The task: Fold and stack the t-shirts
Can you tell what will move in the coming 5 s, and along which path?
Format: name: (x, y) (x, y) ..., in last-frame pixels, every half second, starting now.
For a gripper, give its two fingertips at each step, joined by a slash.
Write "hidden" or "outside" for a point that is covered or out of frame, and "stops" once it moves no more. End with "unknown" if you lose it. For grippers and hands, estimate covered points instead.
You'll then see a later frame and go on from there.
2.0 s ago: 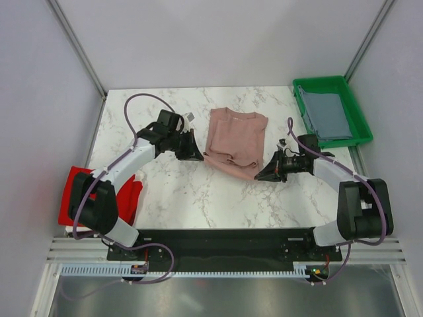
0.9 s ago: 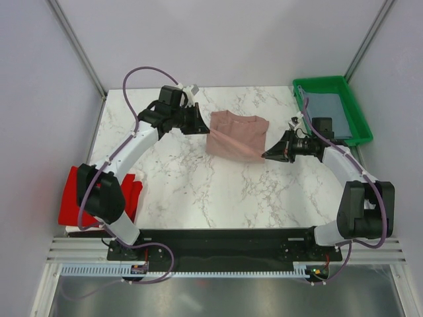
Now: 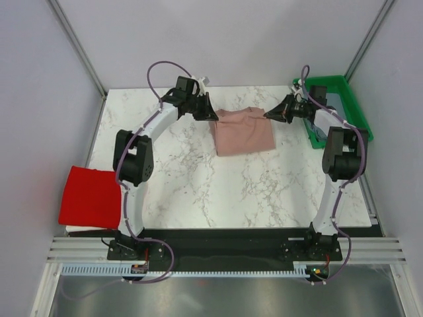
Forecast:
pink t-shirt: (243, 132) (241, 126) (241, 124) (242, 126) (243, 134) (242, 143) stops
robot's left gripper: (217, 119)/(217, 119) (203, 112)/(213, 111) (211, 111)/(218, 111) (230, 139)/(233, 139) (224, 144)/(227, 144) (215, 151)/(220, 150) (204, 120)/(212, 121) (206, 126)/(214, 128) (212, 129)/(219, 131) (219, 130)/(219, 130) (217, 124)/(217, 124)
robot's right gripper: (265, 116)/(265, 116) (255, 96)/(257, 99) (265, 104)/(267, 108) (253, 119)/(254, 121) (256, 137)/(258, 140) (254, 149)/(258, 152) (262, 121)/(267, 121) (263, 128)/(269, 127) (263, 129)/(268, 129) (264, 129)/(264, 128) (270, 120)/(270, 120)

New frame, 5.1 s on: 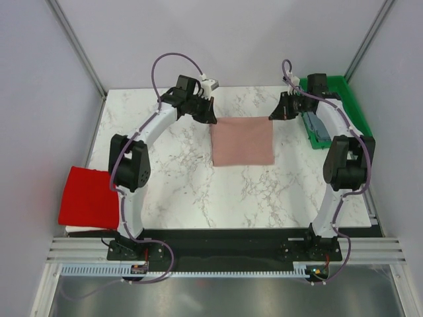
robot's left gripper: (216, 122)/(216, 122) (217, 144)/(217, 144) (213, 145)/(213, 145) (213, 146)/(213, 146) (215, 116)/(216, 116) (205, 114)/(214, 118) (220, 136)/(226, 136) (206, 147)/(217, 143) (213, 144)/(221, 137) (225, 143)/(230, 138) (227, 147)/(227, 147)
robot's right gripper: (270, 118)/(270, 118) (273, 136)/(273, 136) (276, 143)/(276, 143) (274, 135)/(274, 135) (264, 104)/(265, 104) (269, 108)/(274, 107) (268, 122)/(273, 123) (265, 129)/(269, 131) (254, 134)/(258, 135) (251, 139)/(255, 140) (252, 139)/(256, 140)

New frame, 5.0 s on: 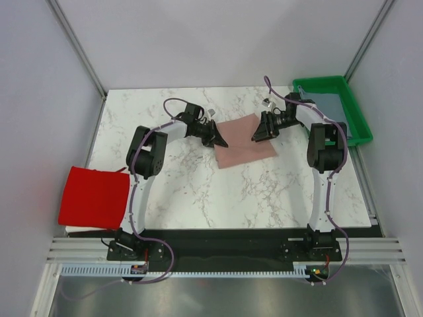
pink t-shirt: (243, 141) (207, 162) (171, 181) (146, 180) (126, 181) (111, 184) (105, 186) (108, 190) (102, 188) stops
robot's left gripper: (227, 147)/(227, 147) (191, 164)/(191, 164) (157, 178)/(157, 179) (134, 186)/(134, 186) (110, 179)/(110, 179) (91, 183)/(91, 183) (85, 183)/(86, 183) (84, 190)/(85, 190) (77, 185)/(79, 186) (70, 135)/(95, 147) (134, 121)/(155, 130)
robot's right gripper: (252, 139)/(256, 140) (266, 128)/(269, 128) (268, 138)/(270, 137) (272, 155)/(274, 152) (274, 158)/(276, 153) (274, 152)/(276, 148) (272, 151)/(274, 148) (272, 149)/(274, 145) (272, 150)/(274, 145) (273, 148)/(277, 141) (273, 123)/(290, 119)

